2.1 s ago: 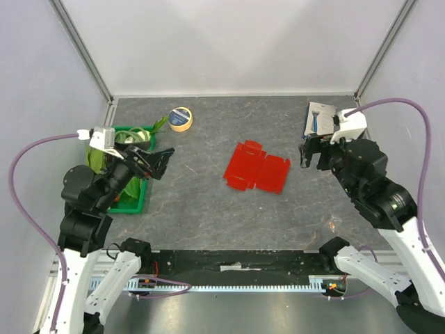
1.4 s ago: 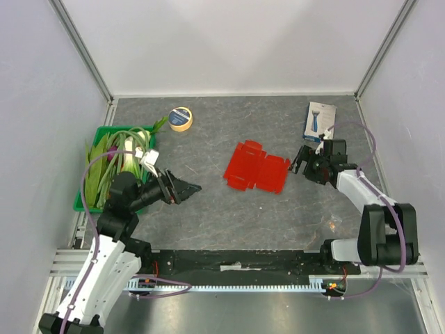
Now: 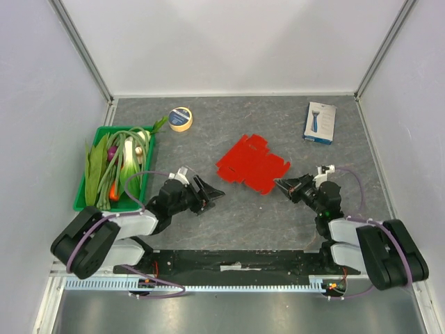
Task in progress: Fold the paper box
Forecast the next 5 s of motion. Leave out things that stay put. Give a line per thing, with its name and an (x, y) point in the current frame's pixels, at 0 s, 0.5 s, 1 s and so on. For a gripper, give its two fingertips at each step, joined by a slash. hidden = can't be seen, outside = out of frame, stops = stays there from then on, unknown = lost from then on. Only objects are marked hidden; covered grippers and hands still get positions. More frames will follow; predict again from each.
red paper box: (252, 164) (253, 162) (250, 164) (246, 174) (239, 188) (231, 194) (222, 196) (219, 196) (217, 196) (214, 198) (216, 200)
robot's left gripper: (215, 202)/(223, 193) (223, 193)/(231, 184) (232, 175)/(235, 170) (221, 165)/(221, 165) (223, 181)/(223, 181) (221, 191)/(221, 191) (207, 162)/(212, 165) (221, 157)/(225, 160) (224, 160)/(224, 160) (225, 162)/(225, 162) (216, 149)/(219, 151)
robot's right gripper: (274, 180)/(274, 180) (275, 178)/(275, 178) (274, 179)/(274, 179) (272, 165)/(290, 167) (241, 165)/(248, 147) (237, 175)/(237, 174) (235, 179)/(235, 179) (235, 178)/(235, 178) (234, 178)/(234, 178) (229, 176)/(229, 176) (231, 182)/(231, 182)

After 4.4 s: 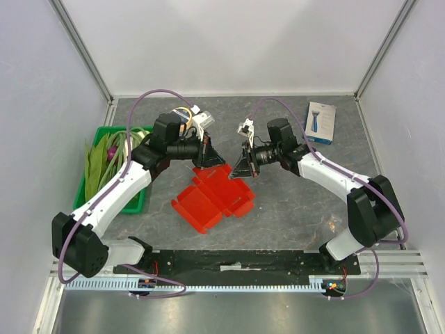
red paper box: (213, 198) (215, 200) (217, 201) (217, 201) (215, 200) (217, 195) (222, 182) (225, 181) stops
robot's left gripper: (225, 162)/(225, 162) (217, 152)/(220, 154) (223, 160)/(224, 161) (227, 168)/(228, 168) (231, 168)/(232, 169) (238, 179)/(240, 181) (220, 165)/(227, 172) (194, 164)/(203, 165) (208, 165)/(214, 167) (206, 159)/(213, 161) (213, 163)/(215, 164)
robot's right gripper: (229, 176)/(229, 176) (231, 182)/(231, 182) (232, 184)/(232, 184) (232, 181)/(232, 181) (232, 181)/(232, 181) (228, 176)/(228, 176) (238, 169)/(238, 169) (244, 166)/(244, 166) stops

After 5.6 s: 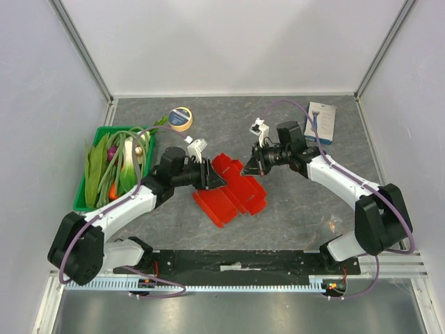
red paper box: (230, 190) (240, 196) (243, 199) (242, 201) (242, 202) (243, 200) (243, 192) (243, 186) stops
robot's left gripper: (222, 182)/(226, 183) (216, 163)/(227, 163) (237, 167)/(246, 172) (238, 166)/(245, 172) (242, 169)/(245, 172) (239, 171)/(239, 171) (225, 162)/(225, 162) (222, 161)/(222, 161) (224, 158)/(224, 158) stops
robot's right gripper: (241, 173)/(241, 173) (253, 179)/(253, 179) (254, 179)/(254, 179) (251, 180)/(251, 180) (250, 180)/(250, 180) (251, 178)/(263, 173) (249, 156)/(262, 166) (244, 156)/(248, 165) (243, 153)/(245, 162) (243, 156)/(244, 161) (242, 156)/(242, 156)

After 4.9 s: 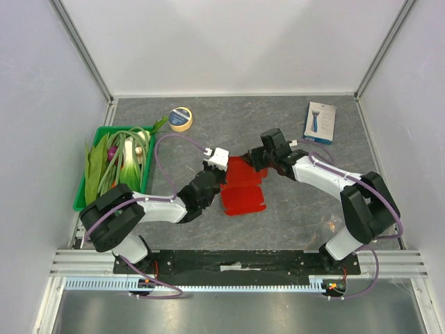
red paper box: (243, 184) (246, 185) (248, 184) (253, 182) (256, 183) (254, 185) (251, 182) (248, 176) (246, 170) stops
robot's left gripper: (225, 158)/(225, 158) (222, 163)/(233, 167) (232, 161)/(240, 165) (234, 165)/(236, 166) (235, 166)/(235, 166) (236, 166)/(236, 166) (232, 164)/(238, 171) (211, 170)/(217, 172) (210, 174)/(214, 174) (213, 174)/(217, 175) (215, 174)/(218, 175)
robot's right gripper: (242, 157)/(242, 157) (243, 162)/(243, 162) (244, 157)/(244, 157) (243, 157)/(243, 157) (239, 147)/(245, 158) (243, 157)/(246, 161) (245, 163)/(245, 163) (247, 160)/(247, 160) (243, 155)/(243, 155) (239, 154)/(239, 154) (237, 154)/(237, 154)

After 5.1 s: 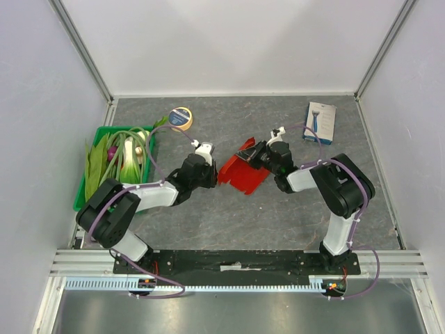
red paper box: (244, 169) (245, 169) (245, 169) (246, 169) (246, 170) (246, 170) (246, 172) (246, 178) (246, 184) (246, 170) (245, 185)
robot's left gripper: (215, 175)/(219, 176) (213, 173)/(220, 174) (218, 166)/(224, 167) (220, 173)/(224, 174) (221, 171)/(228, 173) (207, 175)/(211, 176) (213, 184)/(223, 185) (220, 175)/(220, 175) (219, 173)/(219, 173) (222, 166)/(222, 166) (223, 178)/(223, 178)
robot's right gripper: (237, 154)/(237, 154) (237, 154)/(237, 154) (237, 154)/(237, 154) (237, 154)/(237, 154) (237, 155)/(237, 155) (238, 156)/(238, 156) (240, 156)/(240, 156) (239, 158)/(239, 158) (244, 163)/(260, 161) (250, 165)/(265, 146) (243, 165)/(246, 147)

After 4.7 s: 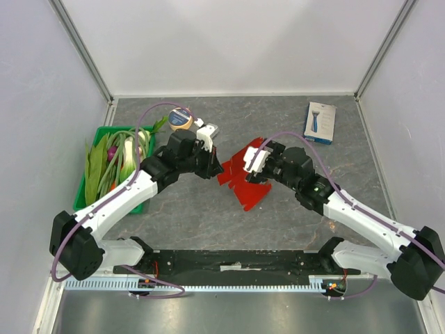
red paper box: (246, 174) (244, 193) (239, 195) (239, 190) (241, 190) (242, 190) (244, 193) (246, 197) (247, 199) stops
robot's left gripper: (223, 170)/(223, 170) (223, 179)/(223, 179) (221, 176)/(221, 176) (200, 175)/(207, 176) (215, 173)/(223, 174) (226, 171)/(228, 172) (231, 177)/(231, 177) (236, 186)/(236, 186) (232, 184)/(238, 187) (225, 169)/(231, 171) (231, 164)/(237, 167)
robot's right gripper: (249, 166)/(259, 144) (241, 166)/(242, 157) (240, 167)/(240, 167) (251, 168)/(251, 168) (258, 171)/(258, 171) (257, 171)/(257, 171) (256, 173)/(256, 173) (253, 174)/(253, 174) (250, 175)/(250, 175) stops

